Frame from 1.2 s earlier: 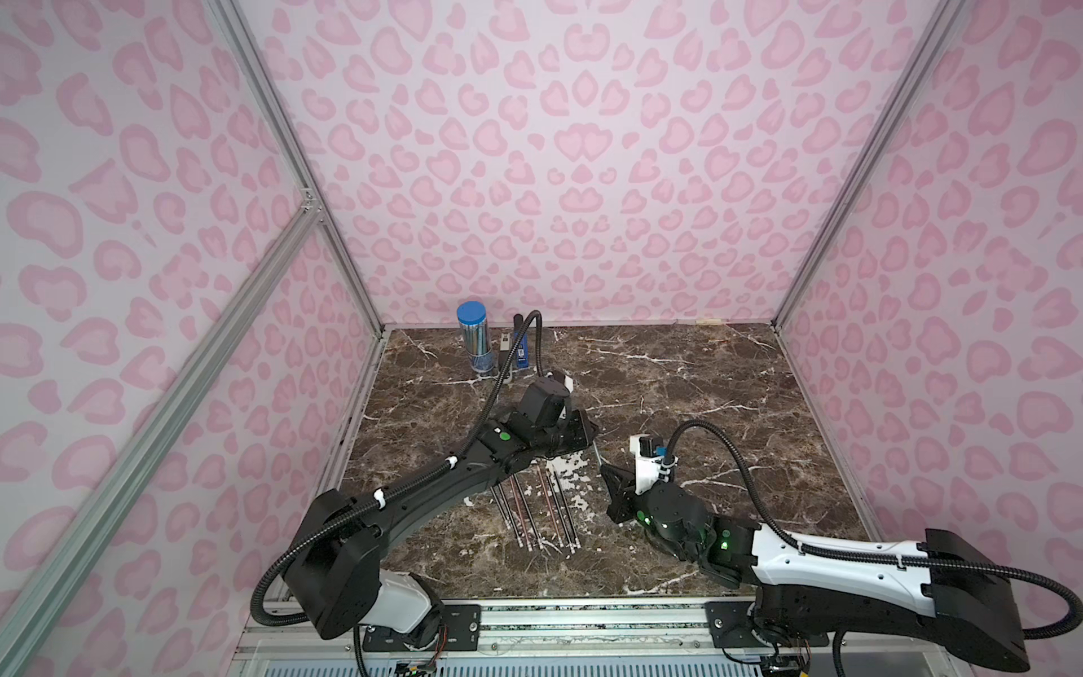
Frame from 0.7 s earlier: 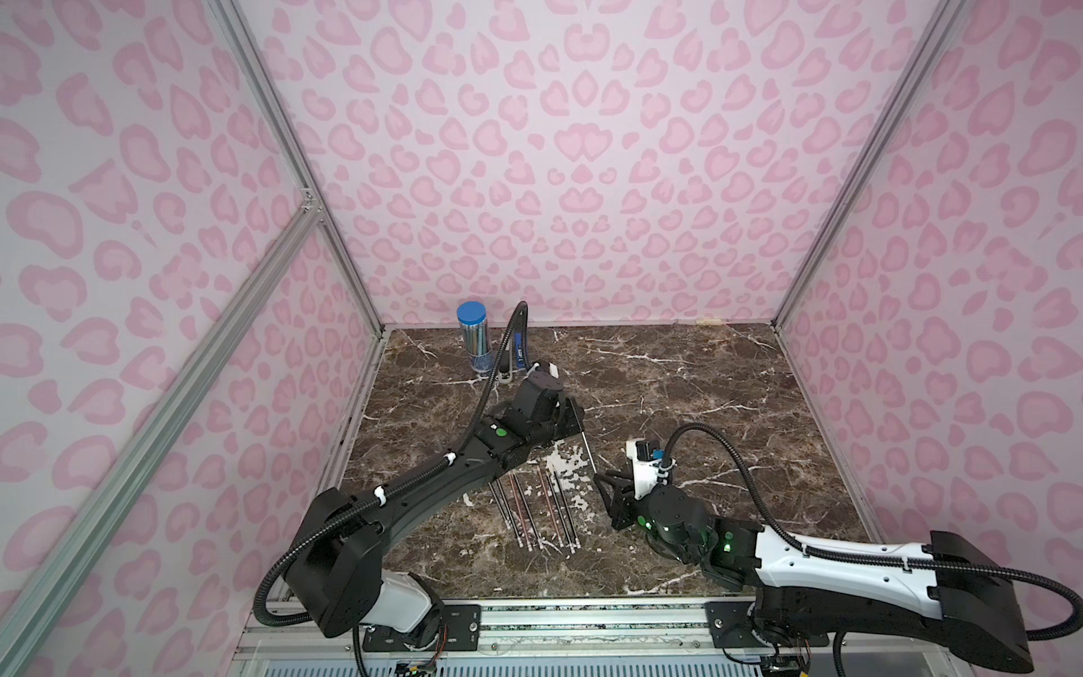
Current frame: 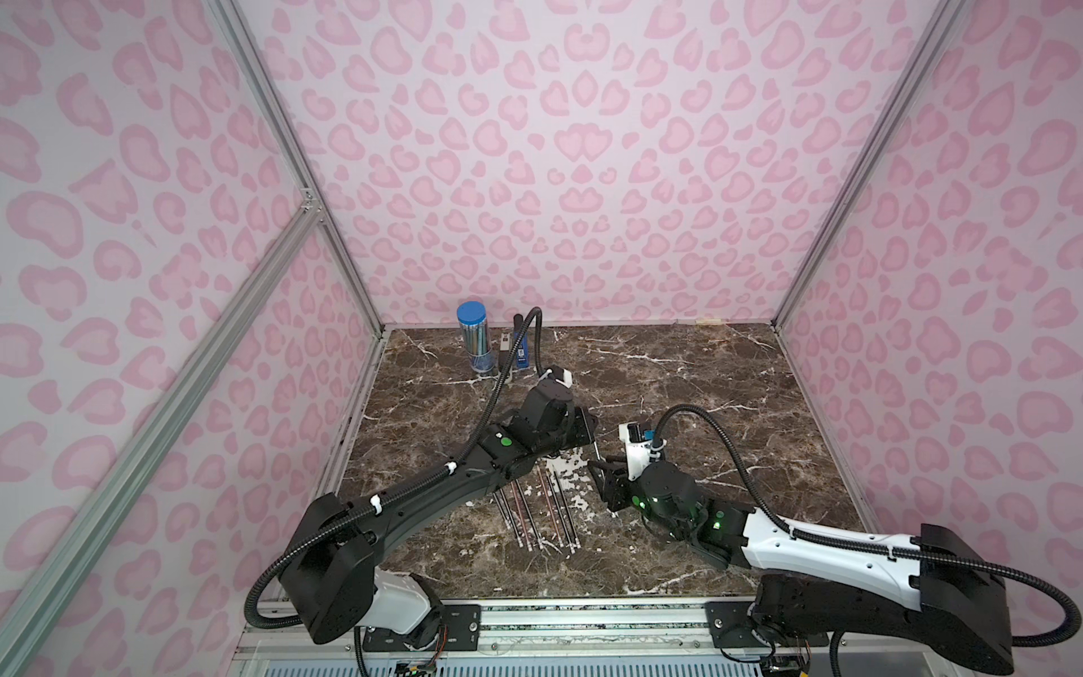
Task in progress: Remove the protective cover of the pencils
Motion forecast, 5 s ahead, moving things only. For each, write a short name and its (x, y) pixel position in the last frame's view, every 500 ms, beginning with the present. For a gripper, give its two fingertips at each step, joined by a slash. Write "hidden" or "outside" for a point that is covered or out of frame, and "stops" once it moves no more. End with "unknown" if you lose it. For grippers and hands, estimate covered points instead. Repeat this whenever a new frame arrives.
teal pencil: (597, 454) (594, 454) (592, 465) (607, 487) (617, 500) (606, 508) (596, 516) stops
robot's right gripper: (588, 464)/(605, 460) (587, 469)/(591, 468) (585, 482)/(587, 481) (604, 502)/(606, 502) (612, 507)/(613, 507) (593, 511)/(595, 511) (588, 513)/(590, 512) (586, 512)/(591, 511) (591, 510)/(596, 510) (602, 498)/(608, 498) (646, 489)/(658, 490)

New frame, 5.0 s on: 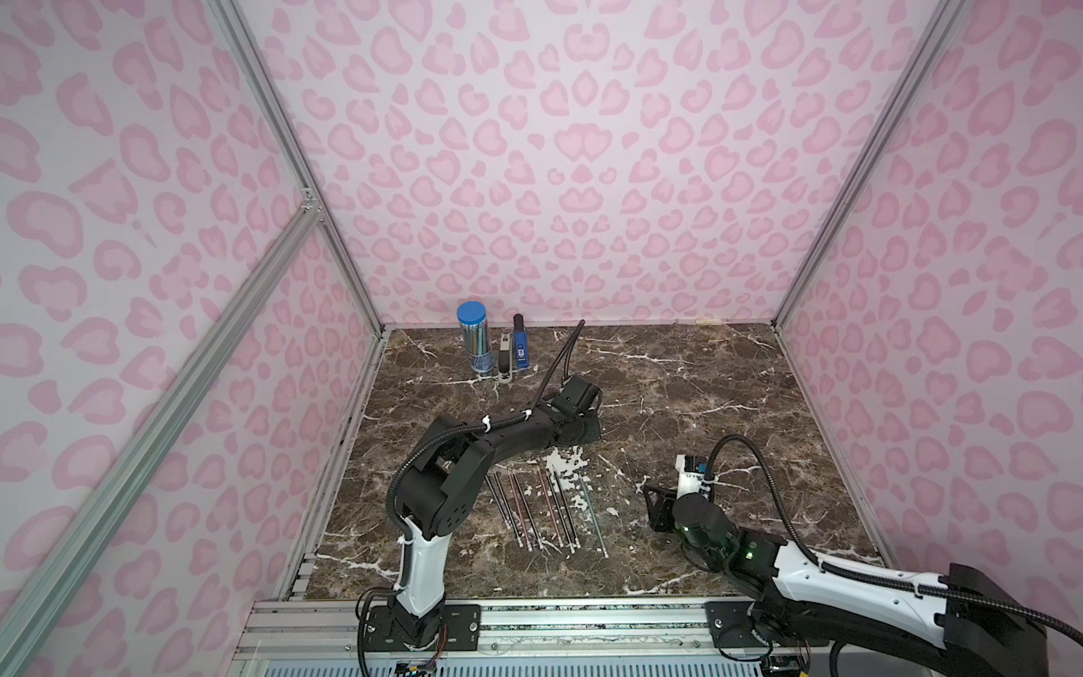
robot's left gripper: (587, 432)/(591, 431) (584, 436)/(588, 436) (582, 436)/(586, 436) (581, 438)/(585, 438) (581, 438)/(586, 438) (581, 438)/(586, 438) (585, 425)/(594, 424) (524, 390)/(559, 384) (416, 422)/(466, 412) (387, 461)/(429, 446) (417, 426)/(458, 421)
robot's right gripper: (644, 489)/(655, 491) (663, 484)/(677, 487) (665, 487)/(680, 490) (666, 486)/(680, 490) (666, 486)/(681, 490) (667, 485)/(682, 489) (666, 480)/(683, 484) (670, 415)/(705, 433) (756, 422)/(798, 446) (746, 431)/(791, 448) (734, 411)/(777, 423)

